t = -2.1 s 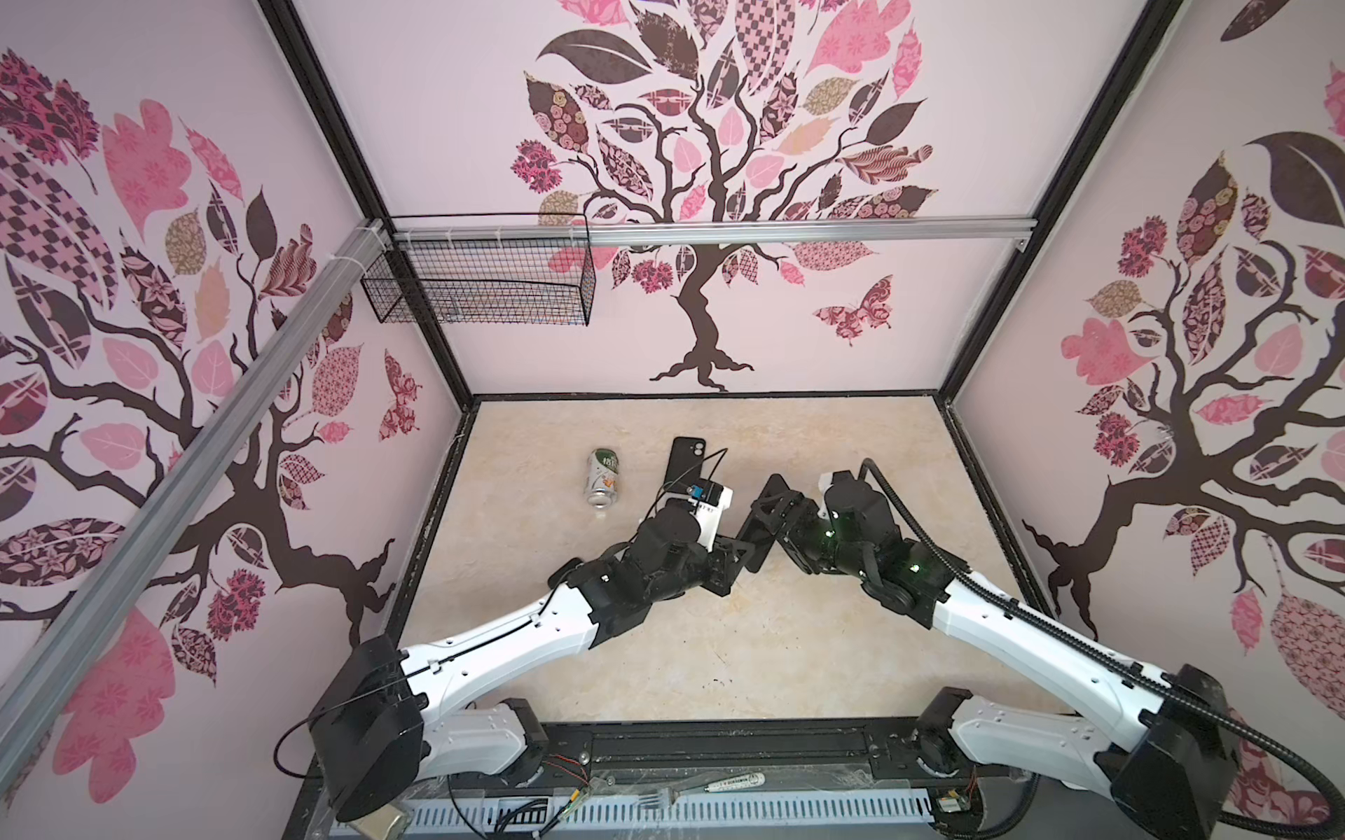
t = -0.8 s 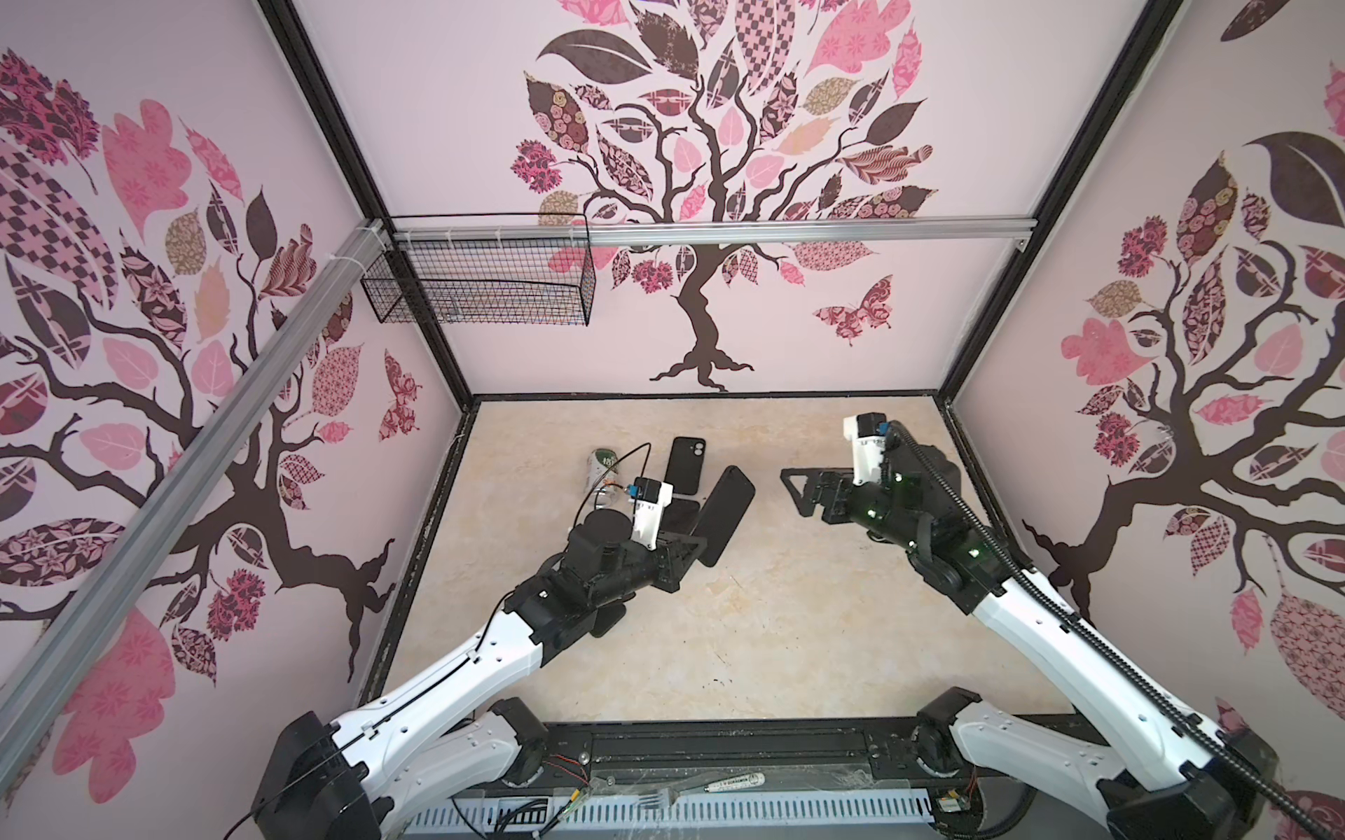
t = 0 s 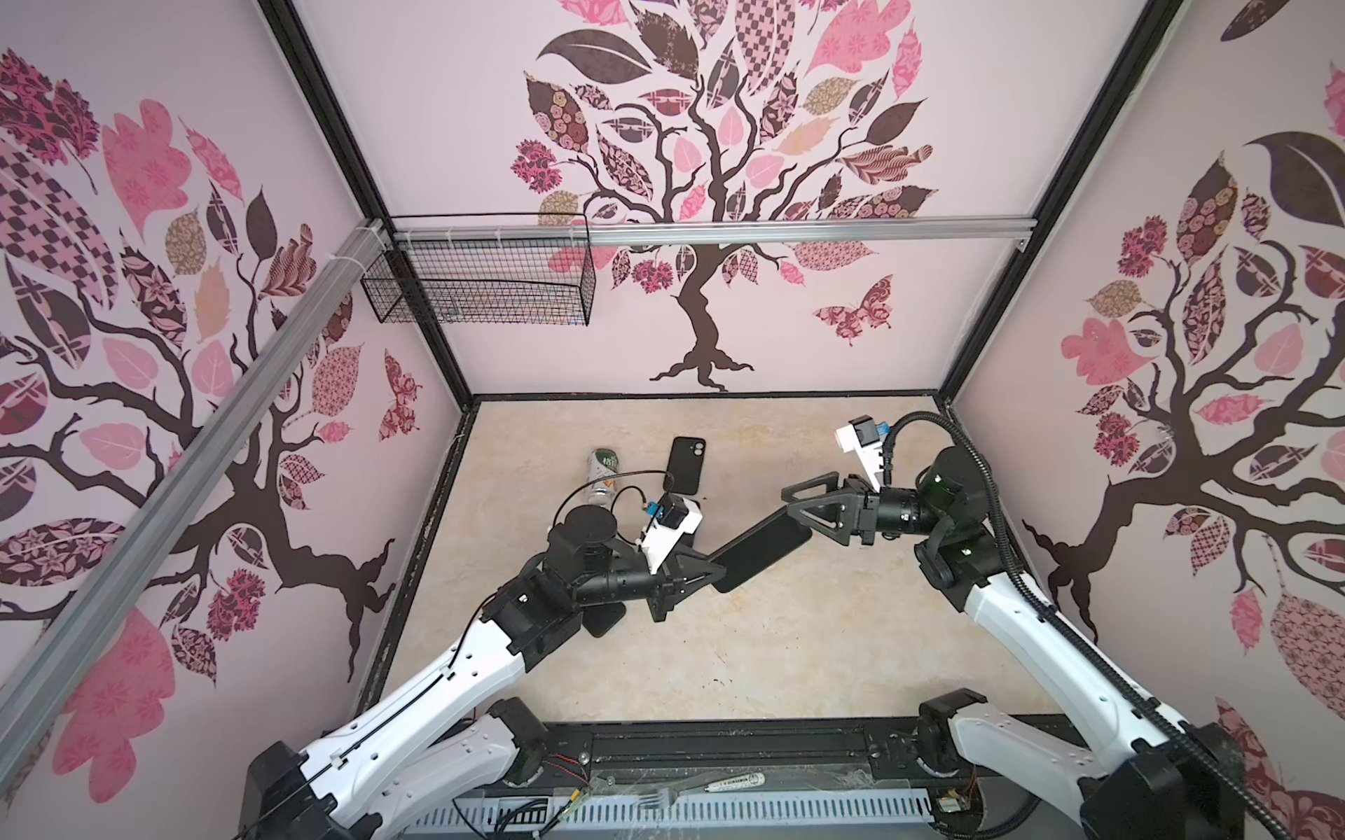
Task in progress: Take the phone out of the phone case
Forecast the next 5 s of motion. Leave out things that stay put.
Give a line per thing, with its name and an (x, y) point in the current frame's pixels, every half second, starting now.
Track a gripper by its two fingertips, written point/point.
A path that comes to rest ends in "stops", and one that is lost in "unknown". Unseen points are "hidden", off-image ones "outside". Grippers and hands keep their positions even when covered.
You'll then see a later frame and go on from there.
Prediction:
black smartphone: (759, 548) (759, 554) (761, 559) (759, 559) (751, 553) (743, 547) (759, 530) (740, 484) (728, 443) (739, 441) (745, 444)
black phone case: (759, 548) (759, 554) (761, 559) (759, 559) (751, 553) (743, 547) (759, 530) (740, 484) (728, 443) (739, 441) (745, 444)
robot's left gripper: (722, 567)/(723, 570) (720, 571)/(722, 575) (721, 572)/(723, 576) (721, 574)/(722, 578) (717, 566)/(718, 570) (706, 552)/(708, 557) (727, 538)/(729, 543) (697, 511)/(700, 515) (702, 480)/(704, 483) (712, 478)/(714, 480) (715, 482)/(716, 485)
robot's right gripper: (788, 510)/(782, 495) (790, 520)/(784, 511) (785, 523)/(781, 518) (783, 524)/(780, 519) (781, 517)/(778, 515) (776, 516)/(773, 515) (763, 506)/(762, 508) (787, 482)/(791, 476) (760, 517)/(751, 488) (745, 503)/(735, 480) (734, 500)/(728, 487)

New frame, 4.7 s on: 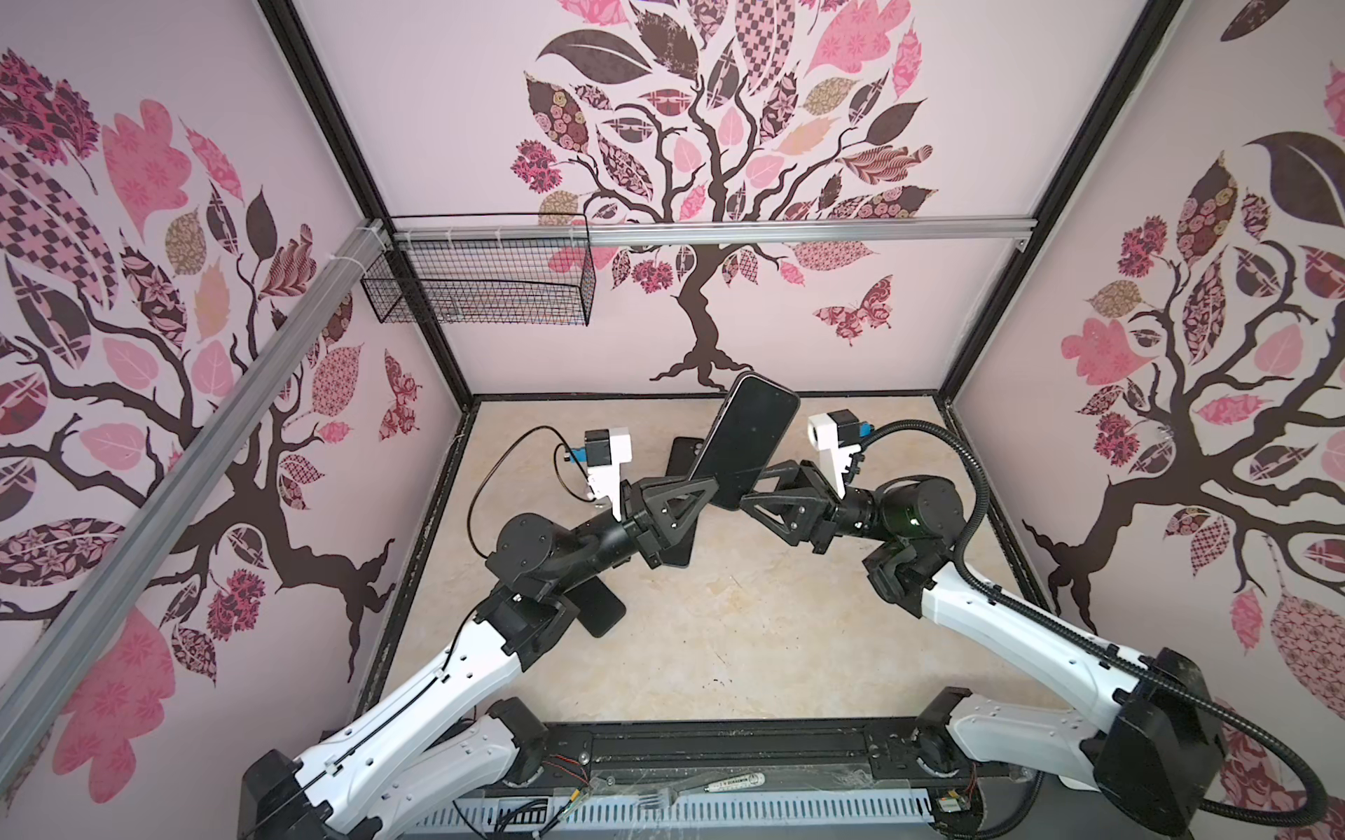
black smartphone: (742, 441) (745, 446) (736, 451) (748, 453) (751, 471) (752, 483) (751, 484) (750, 487) (750, 492) stops
black phone case: (742, 441) (745, 446) (736, 451) (748, 453) (751, 471) (752, 483) (751, 484) (750, 487) (750, 492) stops
robot's left gripper: (714, 480)/(715, 483) (716, 484)/(717, 487) (699, 477)/(715, 504) (676, 462)/(713, 507) (687, 448)/(721, 500) (706, 458)/(728, 501) (717, 467)/(734, 501) (717, 467)/(735, 501) (721, 470)/(737, 504) (723, 480)/(737, 513) (740, 508)/(746, 535)
robot's right gripper: (741, 502)/(733, 484) (732, 498)/(728, 490) (724, 498)/(723, 494) (741, 489)/(744, 483) (753, 509)/(755, 502) (757, 509)/(760, 501) (755, 510)/(758, 502) (753, 515)/(756, 508) (753, 517)/(755, 510) (753, 528)/(755, 520) (753, 543)/(754, 535)

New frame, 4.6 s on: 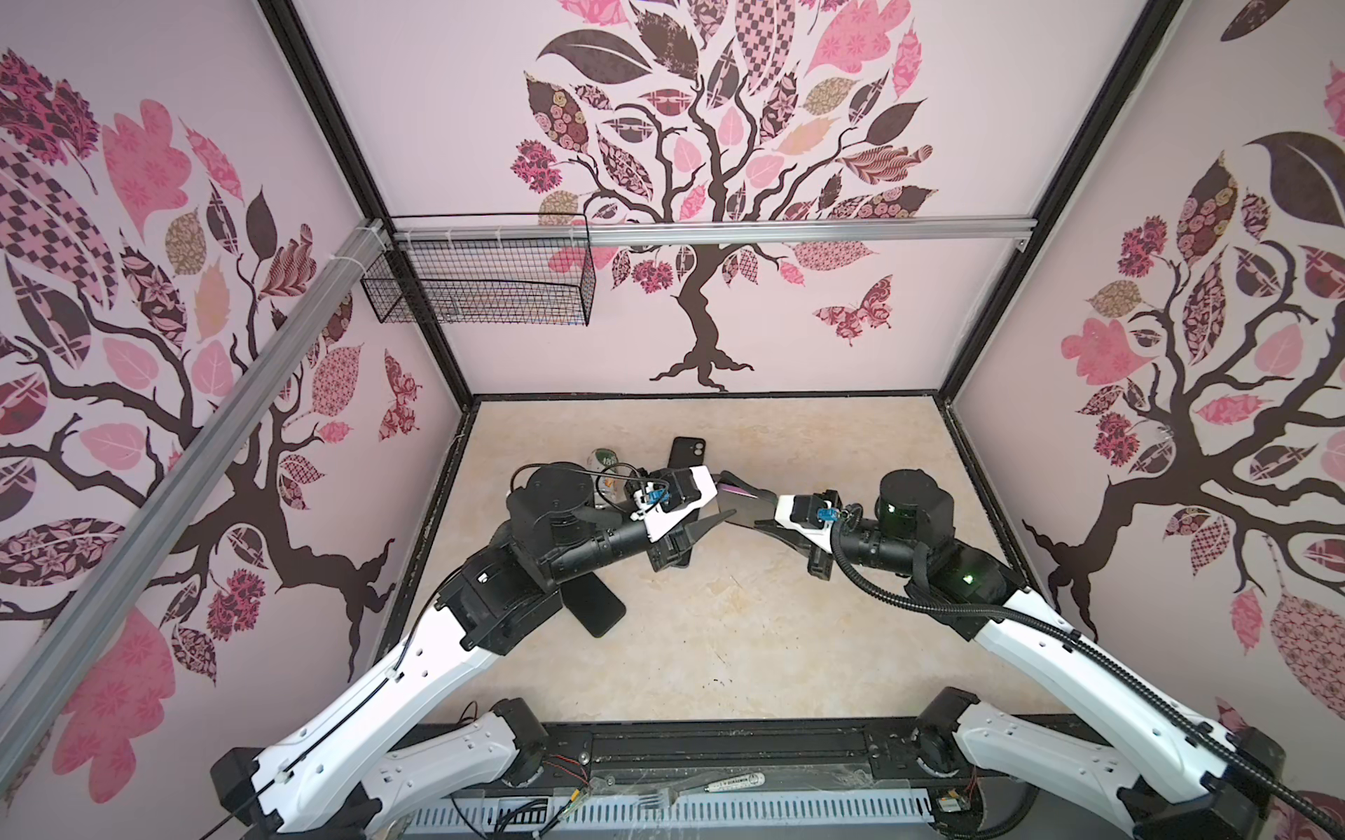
black smartphone: (750, 500) (752, 502) (753, 504) (756, 509) (754, 525) (727, 555) stops
black phone case: (750, 498) (752, 500) (753, 502) (756, 507) (754, 523) (727, 554) stops
robot's left gripper: (724, 481)/(738, 514) (741, 511)/(747, 536) (750, 509)/(755, 535) (755, 507)/(759, 529) (755, 525)/(756, 530) (729, 547)/(730, 551) (735, 553)/(735, 558) (736, 555)/(737, 560) (734, 559)/(734, 564) stops
robot's right gripper: (753, 529)/(755, 521) (753, 545)/(754, 537) (744, 552)/(744, 544) (743, 548)/(742, 540) (751, 557)/(750, 548) (787, 557)/(796, 501) (749, 558)/(751, 522) (744, 544)/(747, 513) (742, 551)/(744, 522) (738, 550)/(743, 521) (736, 548)/(737, 536)

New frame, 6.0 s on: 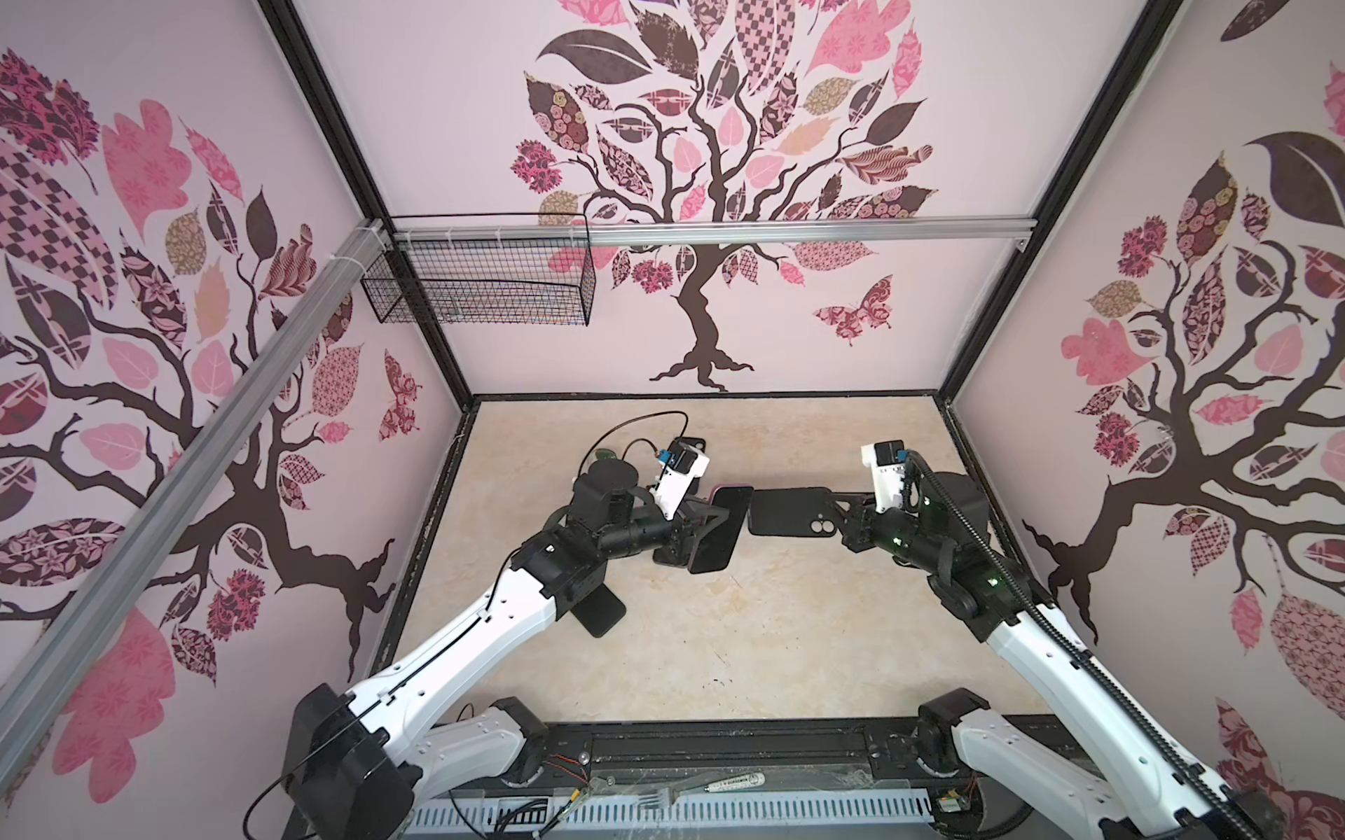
black phone case: (792, 512) (815, 511) (834, 517) (832, 524) (820, 527) (801, 528) (788, 530) stops
robot's right gripper: (821, 498)/(824, 497) (842, 503)/(846, 504) (861, 506)/(866, 507) (859, 513)/(864, 514) (842, 521)/(847, 522) (819, 513)/(823, 514) (811, 517)/(815, 518) (811, 518)/(815, 519) (816, 518)/(820, 518) stops

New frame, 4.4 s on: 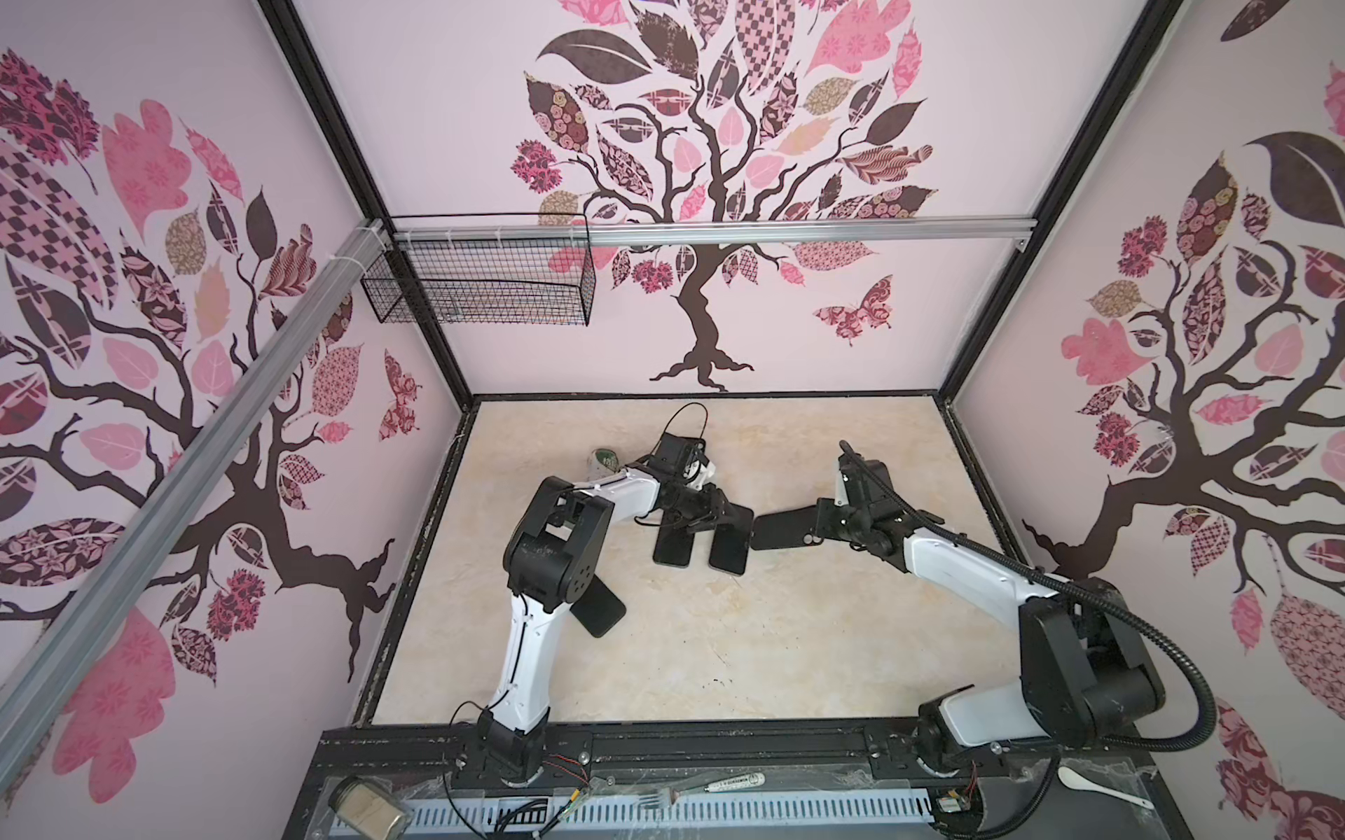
black phone case: (786, 527) (790, 524) (788, 504) (740, 567) (740, 576) (735, 560) (727, 530) (727, 523) (727, 498) (732, 455) (736, 450)
robot's left gripper: (720, 522)/(736, 516) (711, 512)/(729, 507) (708, 461)/(726, 467) (728, 518)/(742, 545) (733, 549)/(739, 561) (730, 540)/(731, 540) (712, 510)/(713, 511) (710, 511)/(711, 511) (686, 511)/(706, 509) (616, 510)/(665, 499) (598, 516)/(649, 508)
robot's right gripper: (814, 514)/(818, 515) (819, 512)/(824, 513) (814, 492)/(818, 492) (766, 537)/(768, 536) (764, 545)/(766, 543) (773, 529)/(789, 524) (756, 537)/(770, 540) (737, 529)/(744, 531) (740, 505)/(741, 506) (756, 449)/(757, 450) (755, 455)/(756, 455)

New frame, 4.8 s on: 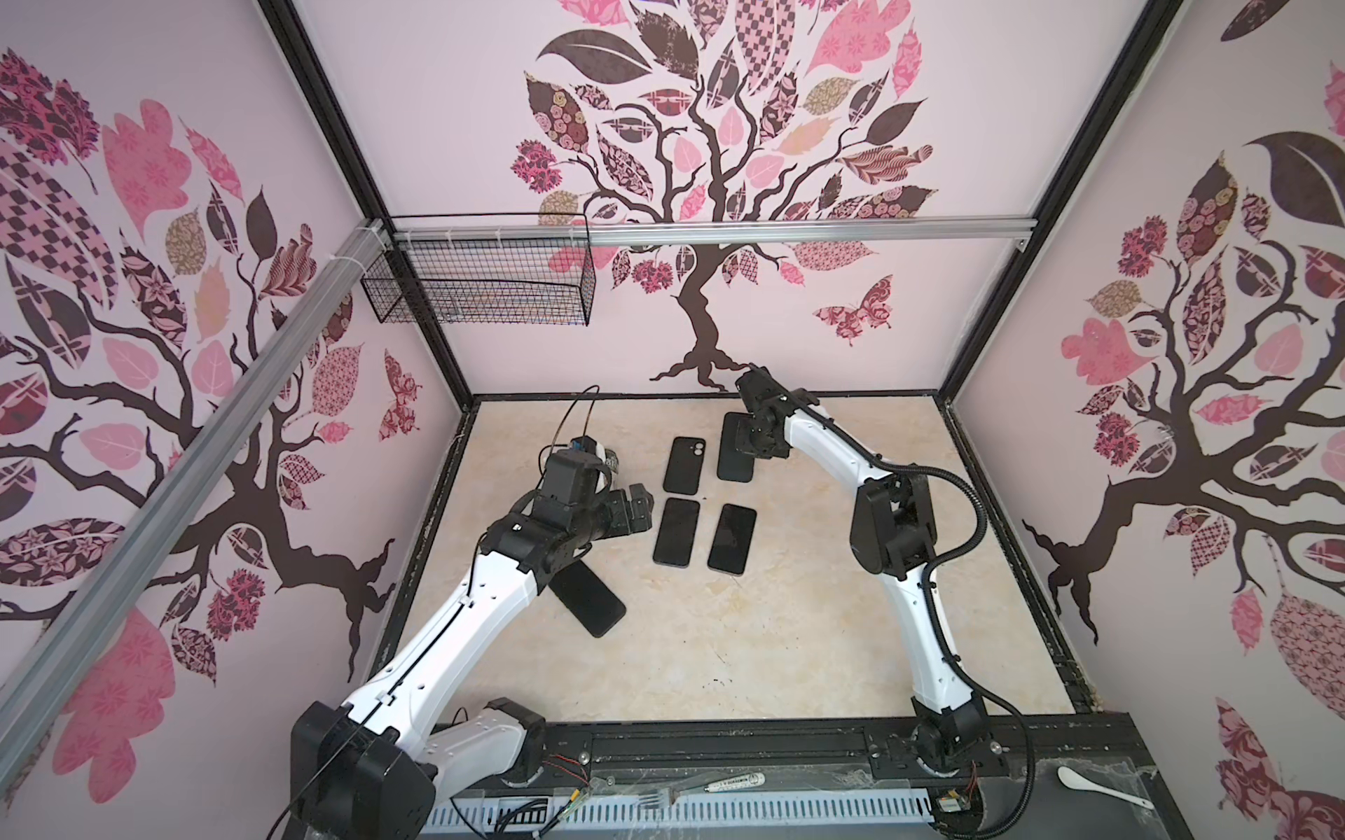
black smartphone in a case: (586, 596) (586, 596) (586, 596) (586, 596) (586, 596) (586, 596) (586, 596) (601, 609) (700, 596) (794, 561) (786, 559)
robot's left gripper: (600, 508)/(651, 500) (600, 520)/(651, 513) (580, 523)/(631, 511) (503, 555)/(543, 517) (476, 570)/(512, 523) (463, 582)/(498, 532) (459, 588)/(494, 537) (453, 588)/(492, 538) (520, 544)/(564, 512) (689, 541)/(732, 543) (734, 555)/(771, 565)
robot's right gripper: (755, 448)/(756, 448) (756, 463)/(759, 463) (748, 458)/(761, 459) (649, 533)/(684, 516) (581, 599)/(618, 570) (568, 611)/(606, 580) (561, 606)/(597, 575) (576, 609)/(608, 584) (673, 576)/(714, 567) (784, 537)/(815, 559) (785, 529)/(805, 559)

